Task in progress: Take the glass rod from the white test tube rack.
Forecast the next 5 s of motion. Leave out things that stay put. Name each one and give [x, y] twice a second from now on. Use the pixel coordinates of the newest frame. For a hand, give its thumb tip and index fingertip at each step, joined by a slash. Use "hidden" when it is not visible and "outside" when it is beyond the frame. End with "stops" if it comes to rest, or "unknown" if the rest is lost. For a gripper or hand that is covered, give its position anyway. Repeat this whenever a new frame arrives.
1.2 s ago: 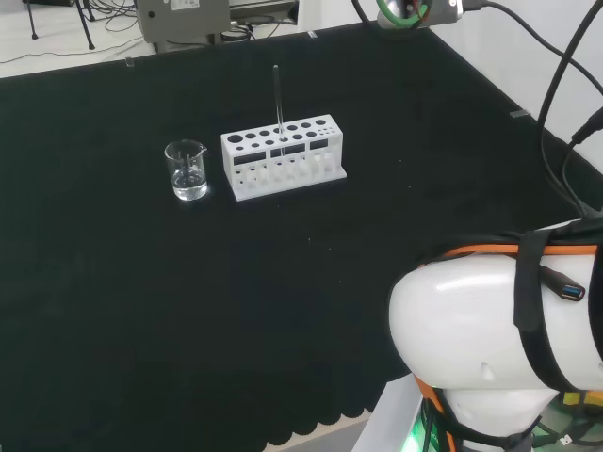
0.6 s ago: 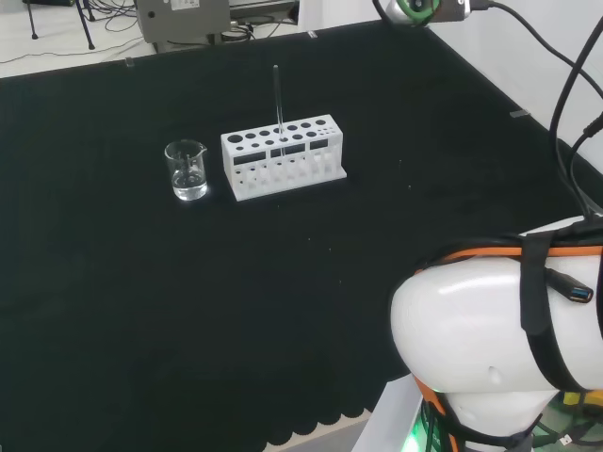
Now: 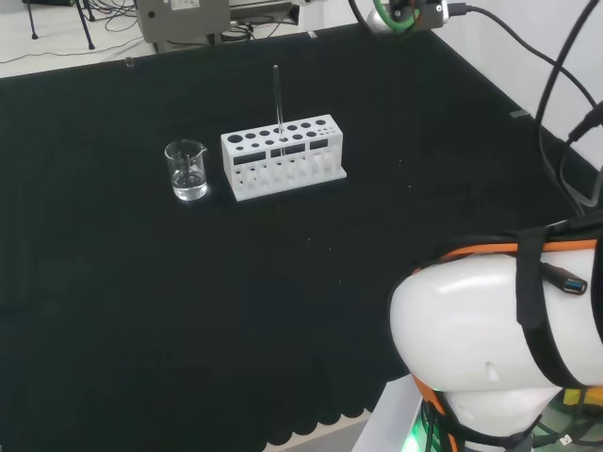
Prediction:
robot hand: outside [258, 8]/[271, 0] [249, 12]/[263, 0] [247, 23]/[262, 1] [254, 37]/[269, 3] [264, 45]/[275, 9] [263, 54]/[273, 15] [259, 64]/[271, 37] [257, 73]/[269, 48] [258, 76]/[268, 56] [265, 79]/[267, 66]

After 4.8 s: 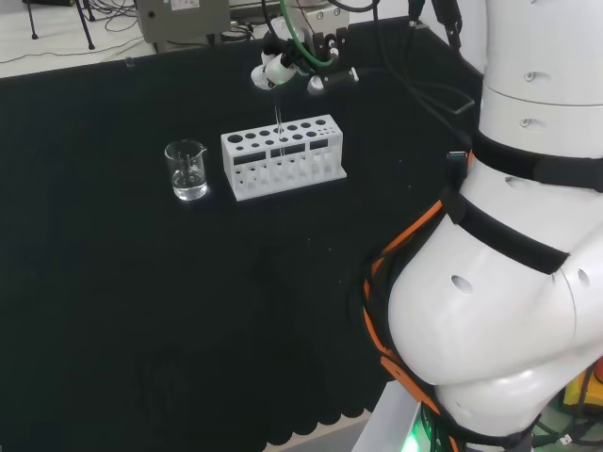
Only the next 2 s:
glass rod: [279, 120] [280, 120] [280, 119] [280, 106] [279, 91]
robot hand: [260, 79]/[268, 61] [272, 80]/[267, 73] [270, 78]/[264, 72] [273, 67]/[266, 59] [274, 57]/[267, 50]

